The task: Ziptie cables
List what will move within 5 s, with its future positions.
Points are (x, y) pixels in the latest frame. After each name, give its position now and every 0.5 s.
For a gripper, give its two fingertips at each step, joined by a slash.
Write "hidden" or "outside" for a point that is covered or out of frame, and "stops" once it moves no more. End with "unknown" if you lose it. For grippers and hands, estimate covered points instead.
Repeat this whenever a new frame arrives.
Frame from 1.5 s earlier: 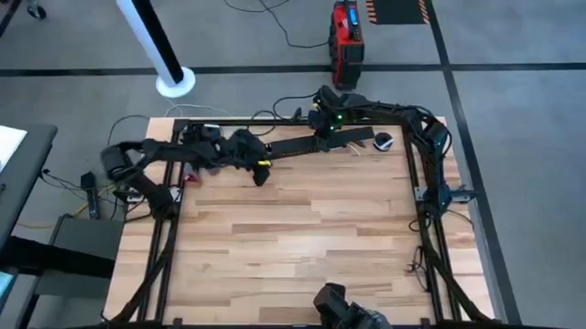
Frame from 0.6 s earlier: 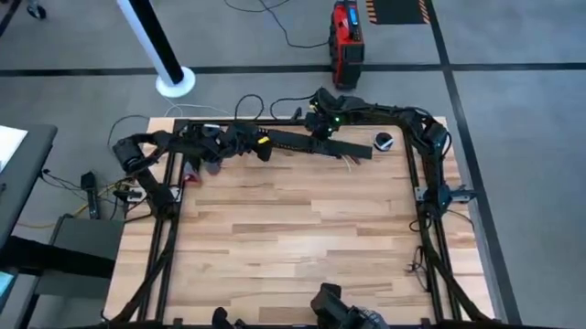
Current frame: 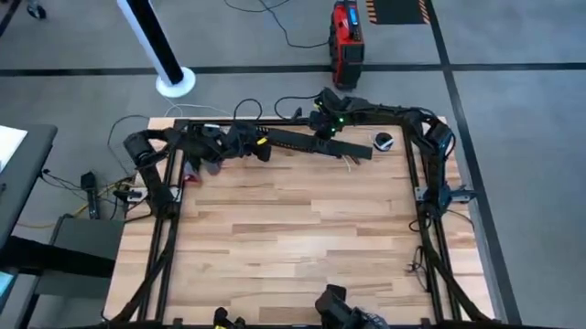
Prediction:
black cable duct cover: (317, 144) (315, 139) (314, 133) (311, 128) (309, 127) (307, 129) (310, 137) (311, 140) (308, 140) stops
black slotted cable duct: (291, 143) (290, 138) (289, 134) (289, 131) (289, 131) (290, 133) (291, 139) (291, 142) (290, 141) stops
bundle of coloured wires: (301, 145) (300, 141) (299, 136) (299, 132) (299, 132) (299, 134) (301, 140) stops
left gripper: (266, 143)/(267, 132) (266, 140)/(267, 128) (266, 137)/(267, 125) (264, 134)/(264, 123) (263, 134)/(263, 122) (261, 136)/(261, 124) (260, 141)/(260, 130) (260, 144)/(261, 133) (259, 142)/(260, 130) (257, 138)/(259, 127) (256, 136)/(258, 124)
right gripper: (320, 151)/(321, 138) (319, 146)/(321, 133) (318, 142)/(320, 128) (317, 137)/(317, 124) (315, 136)/(315, 123) (313, 138)/(313, 125) (318, 145)/(318, 131) (318, 148)/(318, 134) (316, 148)/(317, 134) stops

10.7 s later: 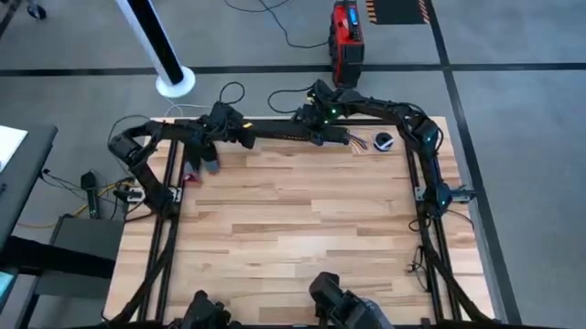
right gripper: (314, 140)/(315, 127) (314, 139)/(314, 127) (313, 138)/(314, 126) (323, 134)/(322, 126) (340, 137)/(339, 128) (347, 141)/(346, 130) stops

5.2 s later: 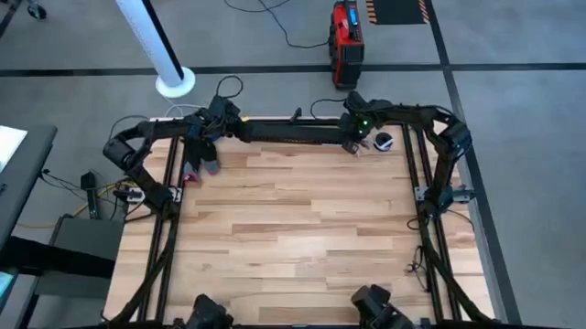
black cable duct cover: (293, 133) (295, 138) (297, 142) (298, 145) (298, 147) (298, 148) stops
black slotted cable duct: (293, 136) (295, 140) (297, 145) (298, 148) (298, 150) (298, 151) (298, 151) (298, 154) stops
bundle of coloured wires: (304, 138) (306, 142) (308, 146) (309, 149) (308, 152) (308, 153) stops
left gripper: (244, 139)/(245, 126) (246, 142)/(248, 130) (248, 146)/(250, 133) (249, 148)/(251, 135) (249, 149)/(252, 136) (249, 148)/(252, 135) (248, 146)/(251, 135) (253, 146)/(257, 139) (257, 140)/(266, 134) (249, 148)/(253, 143) (230, 159)/(231, 156)
right gripper: (345, 143)/(346, 130) (347, 148)/(348, 134) (349, 152)/(350, 139) (350, 156)/(351, 143) (349, 159)/(350, 147) (351, 159)/(354, 149) (345, 152)/(350, 147) (341, 154)/(347, 149) (343, 152)/(350, 148) (344, 156)/(346, 150) (352, 157)/(352, 154)

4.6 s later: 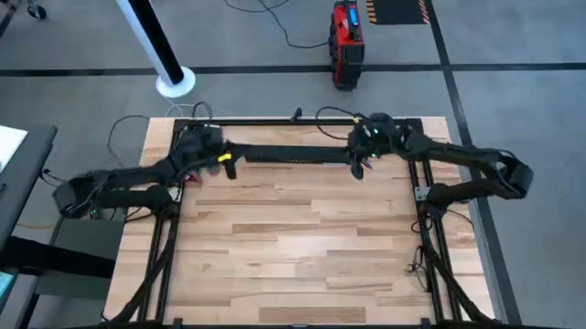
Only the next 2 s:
left gripper: (247, 151)/(250, 146) (229, 159)/(230, 157) (225, 161)/(225, 159) (221, 157)/(221, 155) (221, 156)/(221, 154)
right gripper: (344, 157)/(345, 151) (354, 159)/(354, 156) (365, 170)/(366, 167) (365, 175)/(366, 173) (365, 179)/(366, 177)

